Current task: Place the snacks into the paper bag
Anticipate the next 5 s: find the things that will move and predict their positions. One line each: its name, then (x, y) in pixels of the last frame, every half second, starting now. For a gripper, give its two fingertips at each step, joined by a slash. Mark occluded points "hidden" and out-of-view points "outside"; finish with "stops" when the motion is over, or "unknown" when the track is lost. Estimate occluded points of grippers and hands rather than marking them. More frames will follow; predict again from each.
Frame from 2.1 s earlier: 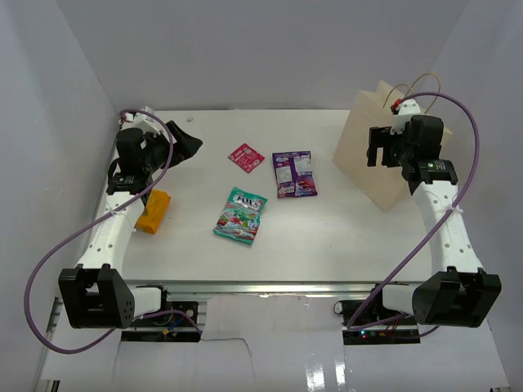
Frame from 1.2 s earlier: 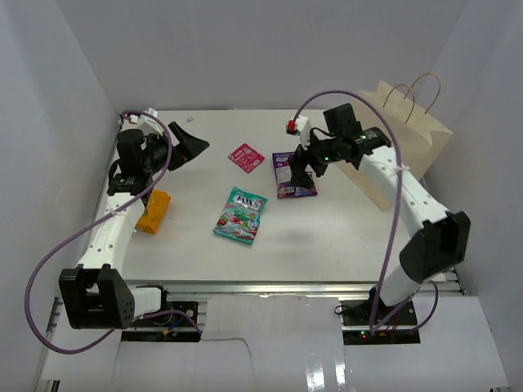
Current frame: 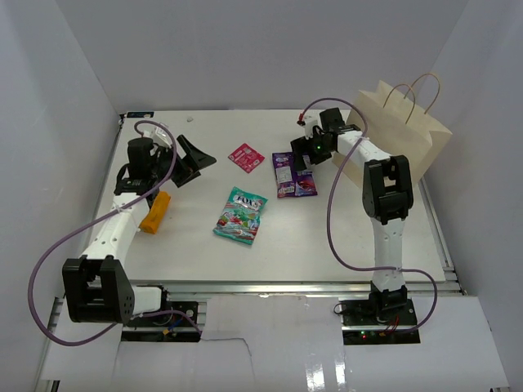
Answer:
purple snack packet: (294, 174) (293, 175) (293, 168) (326, 124) (407, 48) (448, 50) (416, 90) hidden hidden hidden hidden
robot's left gripper: (200, 172)/(215, 159) (204, 171)/(218, 159) (205, 171)/(220, 159) (206, 169)/(221, 159) (212, 172)/(227, 163) (214, 174)/(230, 166) (214, 175)/(230, 167) (220, 181)/(237, 175) (220, 192)/(239, 188) (226, 202)/(243, 202) (237, 204)/(242, 204)
robot's right gripper: (293, 170)/(310, 162) (293, 172)/(302, 168) (293, 166)/(294, 166) (301, 130)/(302, 128) (421, 31)/(423, 30) (449, 58)/(452, 58) (418, 93)/(419, 93) (400, 96)/(428, 88) (397, 73)/(431, 52) (324, 174)/(333, 149) (320, 194)/(328, 174)

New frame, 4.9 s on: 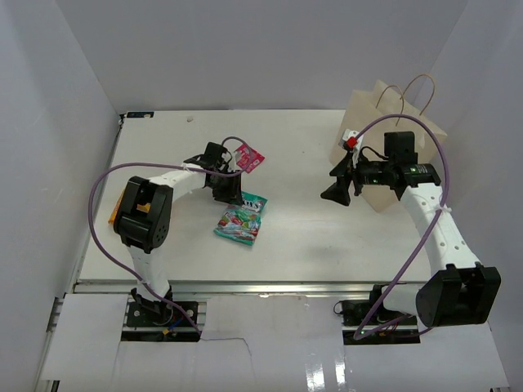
teal Fox's candy bag: (241, 216) (245, 217) (263, 200) (273, 188) (276, 185) (283, 174) (328, 132) (418, 64) (423, 76) hidden hidden
robot's left gripper: (234, 203)/(242, 203) (241, 204)/(245, 204) (259, 185)/(262, 184) (266, 172)/(268, 170) (270, 171)/(272, 169) (268, 166)/(274, 159) (242, 121)/(250, 115) (241, 149)/(250, 142) (233, 152)/(244, 146) (209, 156)/(225, 152) (162, 171)/(185, 169)
robot's right gripper: (320, 194)/(329, 174) (314, 195)/(323, 182) (299, 194)/(310, 189) (286, 190)/(298, 182) (280, 179)/(284, 177) (282, 173)/(283, 172) (318, 117)/(319, 116) (444, 30)/(446, 28) (419, 91)/(421, 90) (401, 114)/(419, 101) (421, 54)/(456, 29)

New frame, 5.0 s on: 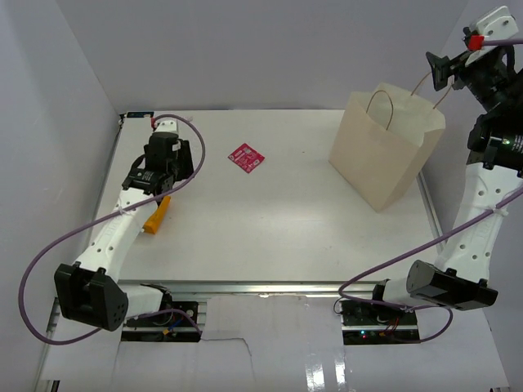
orange snack bag: (141, 208) (141, 208) (141, 208) (141, 207) (165, 190) (217, 178) (245, 168) (258, 174) (262, 176) (269, 176) (290, 134)
robot's left gripper: (164, 169)/(186, 167) (154, 196)/(172, 197) (154, 205)/(169, 207) (155, 202)/(155, 202) (173, 179)/(173, 179) (215, 166)/(215, 166) (241, 156)/(241, 156) (255, 162)/(255, 162) (261, 162)/(261, 162) (261, 157)/(265, 157) (245, 117)/(258, 120)
robot's right gripper: (427, 52)/(462, 29) (308, 158)/(314, 136) (304, 168)/(309, 149) (304, 170)/(309, 151) (302, 176)/(305, 157) (293, 192)/(291, 167) (276, 187)/(273, 159) (274, 174)/(275, 149) (274, 168)/(274, 165) (278, 166)/(278, 166) (306, 118)/(306, 117)

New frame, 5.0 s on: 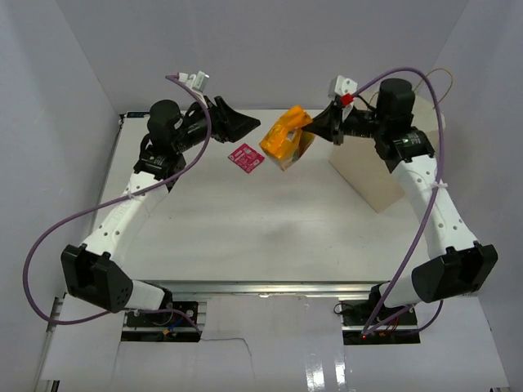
orange snack bag: (288, 137) (381, 37) (396, 97) (387, 141) (385, 146) stops
robot's left gripper: (248, 119)/(260, 121) (240, 148)/(253, 149) (239, 154)/(253, 155) (231, 163)/(247, 161) (226, 169)/(243, 162) (226, 169)/(244, 167) (222, 179)/(241, 175) (221, 176)/(238, 168) (218, 182)/(234, 174) stops
robot's right gripper: (302, 125)/(302, 125) (419, 6)/(420, 6) (420, 85)/(420, 85) (403, 104)/(416, 101) (385, 97)/(415, 85) (327, 160)/(336, 127) (274, 184)/(286, 175) (256, 167)/(268, 168) (259, 156)/(268, 158) (257, 155)/(265, 157) (257, 157)/(261, 158)

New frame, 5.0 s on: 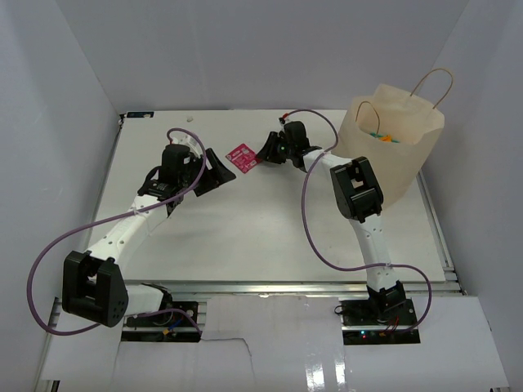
small red sachet: (244, 158) (242, 159) (243, 162) (243, 166) (255, 163) (275, 163) (280, 168) (285, 163) (295, 171) (305, 205) (306, 209)
robot's left gripper: (218, 184)/(234, 176) (218, 185)/(234, 177) (216, 172)/(234, 164) (214, 166)/(232, 159) (201, 131)/(221, 127) (228, 188)/(241, 186) (248, 180)/(253, 188) (259, 171)/(260, 179) (253, 172)/(258, 179) (245, 181)/(255, 187) (248, 191)/(259, 186)
robot's right gripper: (257, 157)/(261, 158) (259, 159)/(259, 159) (255, 155)/(255, 155) (254, 158)/(254, 158) (260, 142)/(260, 142) (283, 145)/(283, 145) (285, 147)/(286, 147) (287, 147)/(287, 147) (318, 109)/(318, 109) (352, 84)/(352, 83) (298, 193)/(303, 177)

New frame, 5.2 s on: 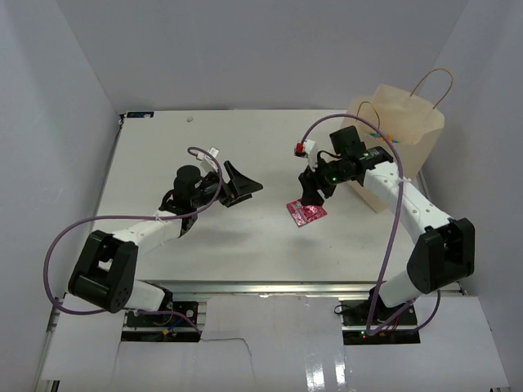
small red sachet: (306, 209) (306, 209) (306, 209) (305, 208) (302, 207) (301, 166) (302, 103) hidden hidden hidden hidden
robot's left gripper: (251, 194)/(262, 185) (265, 209)/(275, 194) (265, 209)/(275, 194) (265, 210)/(275, 195) (265, 210)/(275, 195) (262, 204)/(272, 190) (250, 183)/(259, 172) (250, 183)/(260, 173) (249, 178)/(262, 173) (244, 161)/(259, 163) (237, 161)/(254, 163)
robot's right gripper: (300, 204)/(307, 191) (307, 211)/(325, 202) (306, 210)/(323, 203) (309, 207)/(317, 204) (306, 203)/(309, 202) (300, 189)/(301, 188) (306, 101)/(307, 99) (406, 67)/(409, 66) (387, 107)/(416, 97) (349, 97)/(376, 77) (303, 184)/(321, 164)

